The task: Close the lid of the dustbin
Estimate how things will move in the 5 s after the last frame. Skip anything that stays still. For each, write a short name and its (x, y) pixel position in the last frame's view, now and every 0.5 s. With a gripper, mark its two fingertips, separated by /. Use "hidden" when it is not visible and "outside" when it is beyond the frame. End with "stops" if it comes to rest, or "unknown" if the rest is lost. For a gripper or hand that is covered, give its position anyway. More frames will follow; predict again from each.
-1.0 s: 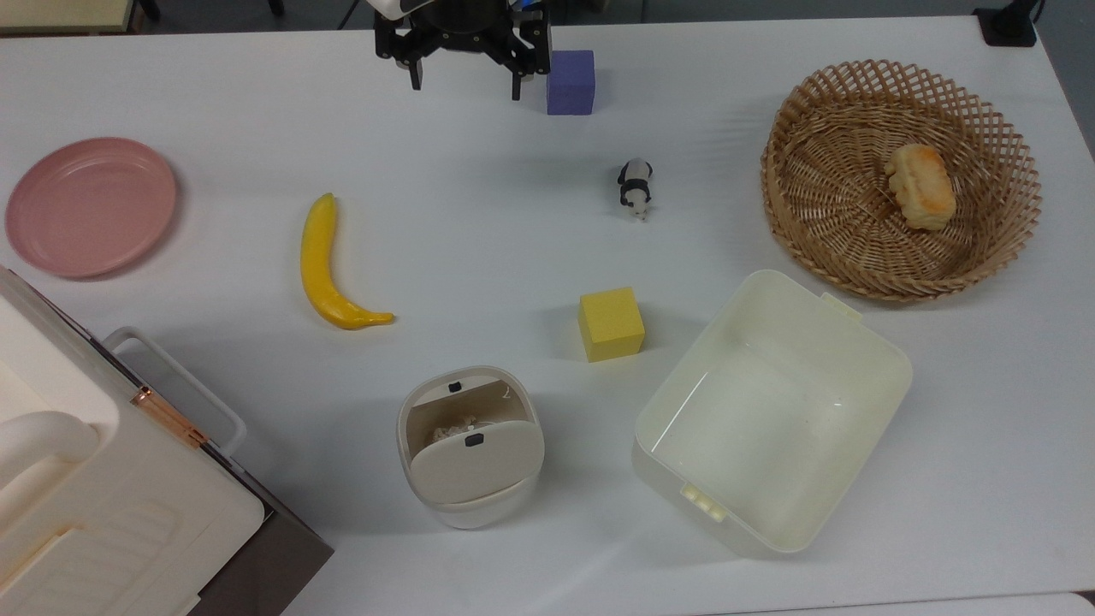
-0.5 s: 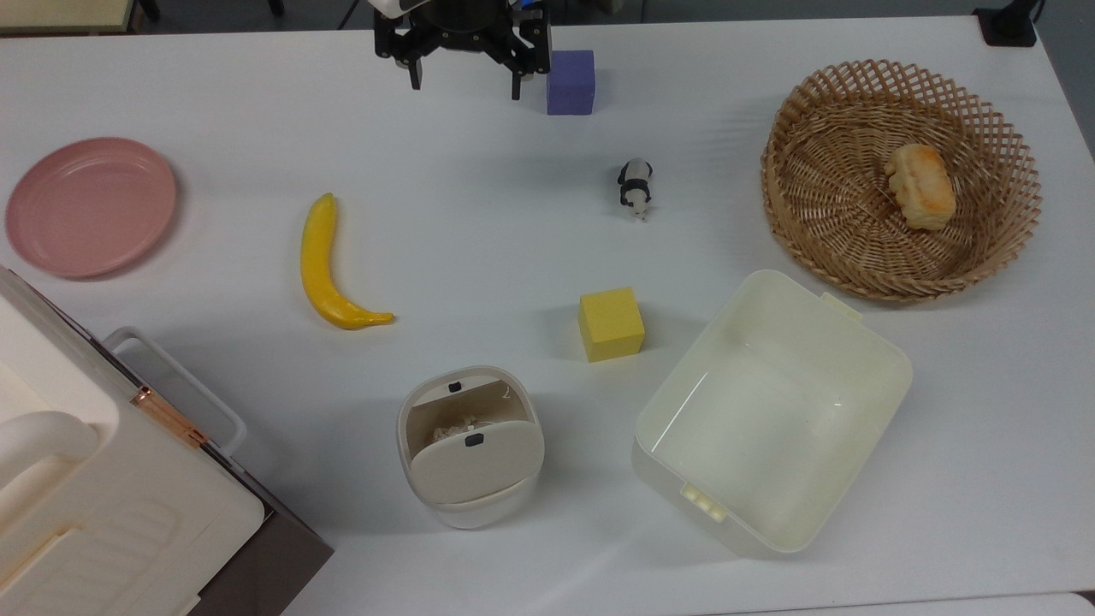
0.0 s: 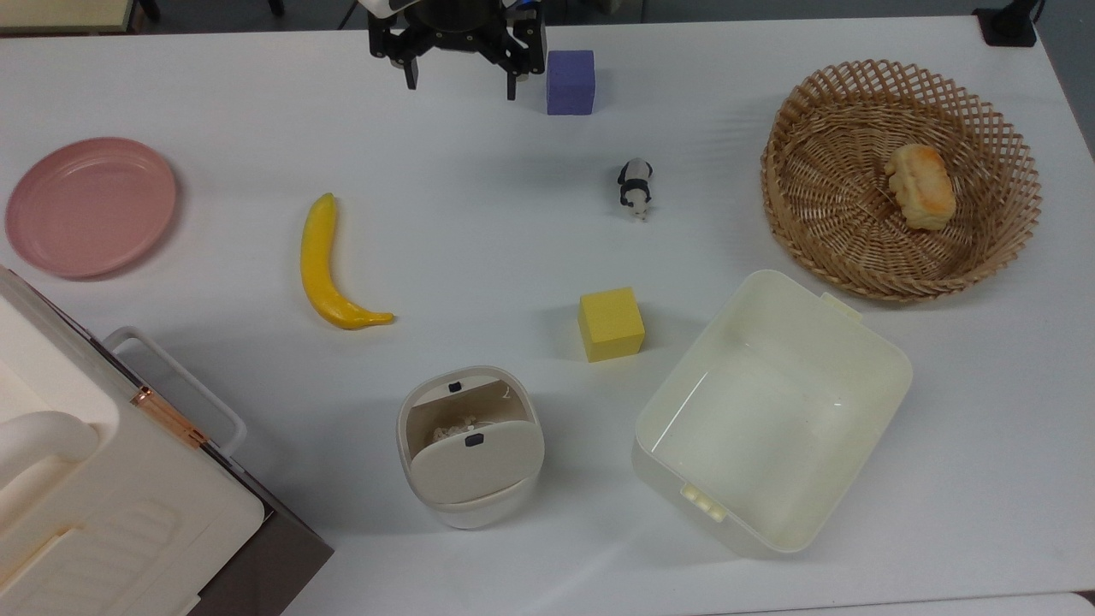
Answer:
gripper: (418, 86)/(507, 95) (457, 138)/(488, 139) (465, 246)/(479, 247) (486, 393)/(489, 393) (486, 444)/(489, 444) (487, 453)/(490, 453) (461, 392)/(463, 392) (457, 387)/(460, 387) (466, 421)/(469, 421) (473, 444)/(475, 444) (459, 433)/(462, 433)

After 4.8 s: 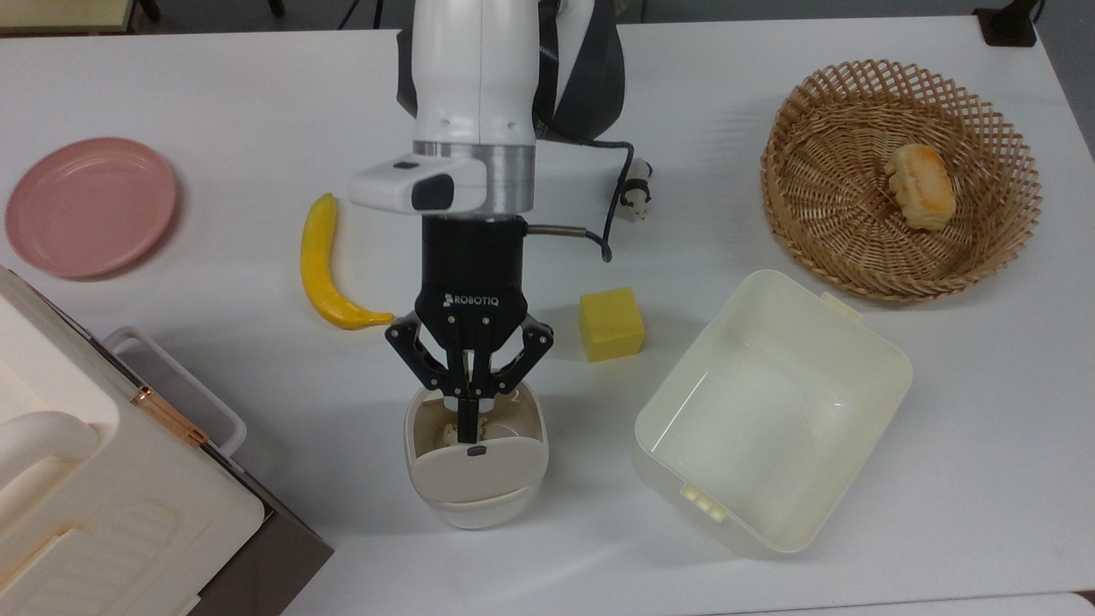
gripper: (467, 441)/(470, 441) (455, 438)/(457, 438) (450, 477)/(453, 478) (448, 474)/(450, 474) (476, 445)/(477, 445) (479, 442)/(480, 442) (479, 434)/(480, 434) (481, 433)/(482, 433) (476, 425)/(477, 425) (451, 243)/(493, 247) (421, 95)/(512, 106)

